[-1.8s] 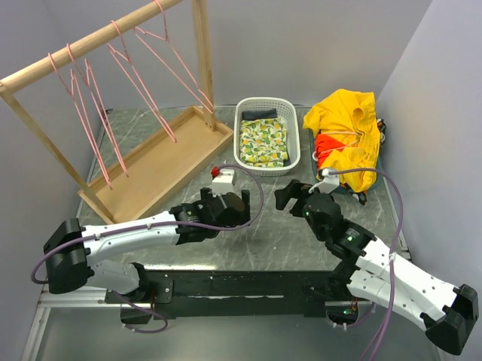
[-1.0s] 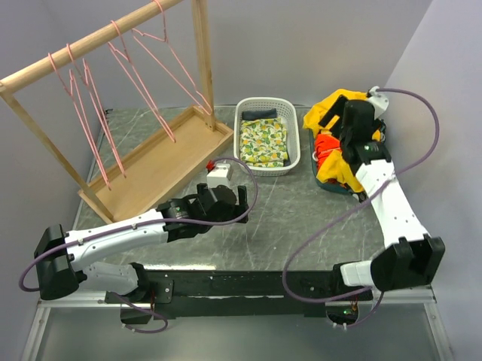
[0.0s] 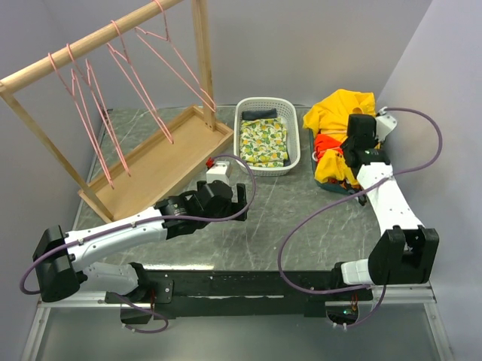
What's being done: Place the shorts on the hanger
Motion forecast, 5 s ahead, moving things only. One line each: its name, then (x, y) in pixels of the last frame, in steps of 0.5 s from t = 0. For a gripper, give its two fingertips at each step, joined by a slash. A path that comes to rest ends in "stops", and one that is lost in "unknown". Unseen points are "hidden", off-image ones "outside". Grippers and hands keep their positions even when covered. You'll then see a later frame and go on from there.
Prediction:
yellow shorts: (343, 134) (347, 120) (352, 107) (345, 93) (329, 80) (314, 107) (282, 190) (271, 217) (274, 215) (270, 212) (265, 206)
robot's left gripper: (221, 204)/(247, 207) (221, 203)/(247, 205) (222, 204)/(248, 207) (224, 198)/(249, 201) (220, 191)/(247, 194) (212, 173)/(240, 178) (198, 175)/(223, 182) (208, 209)/(230, 215) (204, 223)/(226, 226) (217, 218)/(218, 218) (214, 206)/(215, 206)
robot's right gripper: (354, 146)/(354, 146) (376, 111)/(376, 111) (390, 73)/(390, 73) (391, 14)/(391, 14) (370, 3)/(370, 3) (376, 3)/(376, 3) (262, 151)/(262, 151) (238, 171)/(238, 171) (235, 165)/(236, 165) (247, 171)/(264, 172) (261, 236)/(280, 235)

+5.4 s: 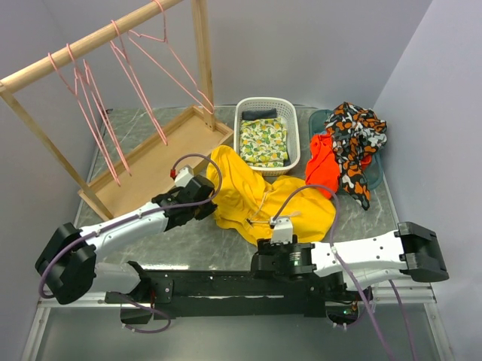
yellow shorts: (265, 201) (263, 199) (258, 198) (253, 186) (251, 192) (251, 211) (244, 213) stops
robot's left gripper: (213, 206)/(213, 206) (209, 205)/(209, 204) (205, 204)/(206, 204) (207, 174)/(208, 174) (199, 168)/(199, 168) (202, 220)/(208, 219) (225, 181)/(241, 181) (199, 92)/(216, 82) (184, 76)/(197, 65) (196, 65)/(197, 64) (202, 66)/(202, 66)
robot's right gripper: (264, 259)/(284, 256) (266, 251)/(282, 250) (279, 243)/(279, 243) (296, 174)/(296, 174) (308, 141)/(308, 141) (281, 197)/(281, 197) (275, 195)/(275, 195) stops

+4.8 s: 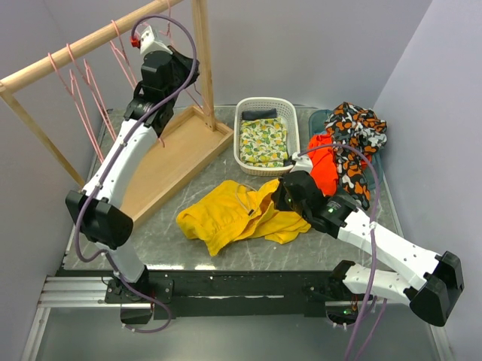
yellow shorts: (241, 214) (241, 214) (241, 214) (244, 214) (246, 214) (247, 212) (250, 201) (243, 180) (240, 168) (240, 164) (238, 161)
pink wire hanger: (172, 60) (188, 83) (208, 168) (203, 216) (212, 230) (218, 229) (217, 218) (212, 196) (212, 185) (216, 181) (216, 176)
robot's left gripper: (198, 62)/(198, 62) (213, 87)/(214, 87) (222, 188)/(222, 188) (211, 241)/(211, 241) (214, 265)/(214, 265) (223, 260)/(223, 260) (233, 250)/(233, 250) (231, 222)/(231, 222) (233, 209)/(233, 209) (239, 207)/(239, 207) (240, 204)/(240, 204)
robot's right gripper: (274, 196)/(274, 196) (275, 195)/(275, 195) (281, 196)/(281, 196) (282, 192)/(282, 192) (281, 189)/(281, 189) (272, 195)/(272, 195) (243, 171)/(243, 171) (228, 168)/(242, 160) (236, 198)/(249, 193) (219, 210)/(236, 209) (219, 204)/(233, 203)

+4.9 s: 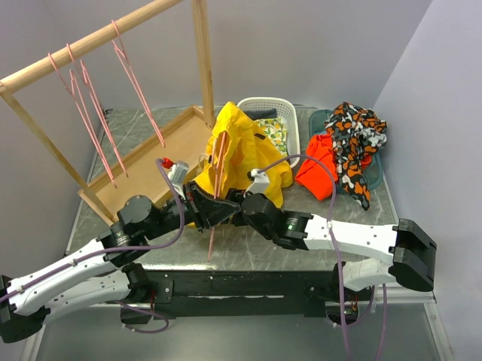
yellow shorts: (240, 163) (235, 156) (228, 167) (227, 175) (234, 189) (234, 202) (233, 206) (233, 206) (233, 207) stops
pink wire hanger: (218, 179) (212, 169) (223, 167) (234, 166) (245, 172) (251, 192) (254, 203) (257, 205) (259, 205) (259, 206) (258, 196)
robot's left gripper: (240, 205)/(240, 206) (238, 193)/(238, 193) (249, 175)/(249, 175) (256, 172)/(256, 172) (266, 192)/(266, 192) (257, 228)/(257, 228) (254, 224)/(258, 225) (259, 212)/(263, 213) (263, 217)/(268, 218) (270, 218)/(270, 218) (271, 203)/(272, 203)
robot's right gripper: (216, 208)/(232, 207) (227, 207)/(227, 207) (244, 229)/(244, 229) (255, 229)/(255, 229) (271, 210)/(271, 210) (264, 235)/(264, 235) (263, 241)/(263, 241) (262, 242)/(262, 242) (266, 244)/(266, 244) (267, 243)/(267, 243) (268, 234)/(268, 234)

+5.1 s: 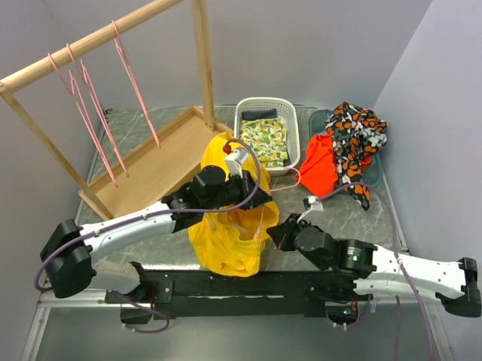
yellow shorts: (232, 211) (232, 214) (236, 211) (245, 203) (244, 208) (238, 218) (235, 220) (233, 220) (233, 220) (235, 218) (239, 218)
pink wire hanger: (258, 193) (252, 188) (252, 181) (265, 169) (264, 175) (257, 187) (254, 188) (257, 188) (258, 187) (257, 181) (264, 178)
robot's left gripper: (271, 198)/(271, 198) (265, 193)/(265, 193) (264, 180)/(264, 180) (277, 161)/(278, 161) (280, 177)/(280, 177) (272, 187)/(272, 187) (267, 187)/(267, 187) (271, 189)/(271, 189) (274, 194)/(274, 194) (270, 185)/(270, 185) (278, 180)/(278, 180)
robot's right gripper: (269, 229)/(269, 229) (268, 217)/(268, 217) (272, 216)/(272, 216) (279, 203)/(283, 202) (278, 210)/(294, 204) (279, 198)/(294, 195) (251, 184)/(265, 177) (251, 162)/(252, 162) (253, 147)/(261, 146) (295, 151)/(311, 155) (307, 142)/(321, 144)

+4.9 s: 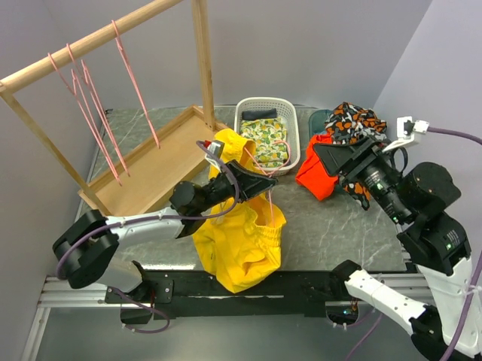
yellow shorts: (239, 218) (241, 217) (245, 215) (244, 214) (245, 211) (245, 207) (247, 207) (248, 201) (246, 186) (238, 149) (228, 132)
pink wire hanger: (263, 178) (271, 175) (279, 171) (273, 168) (270, 165) (270, 164) (270, 164) (264, 155) (250, 129) (226, 75) (216, 58)
robot's left gripper: (277, 180)/(277, 181) (282, 177)/(282, 177) (280, 169)/(286, 172) (262, 198)/(273, 198) (270, 220)/(285, 220) (275, 203)/(287, 203) (288, 200)/(289, 200) (287, 192)/(287, 192) (280, 154)/(280, 154) (264, 103)/(264, 102) (254, 76)/(254, 75)
robot's right gripper: (311, 142)/(325, 144) (283, 147)/(290, 147) (288, 146)/(288, 146) (278, 143)/(278, 143) (273, 140)/(273, 140) (272, 140)/(272, 140) (271, 141)/(271, 141) (261, 139)/(275, 138) (272, 134)/(302, 131) (288, 145)/(315, 143) (273, 166)/(298, 164)

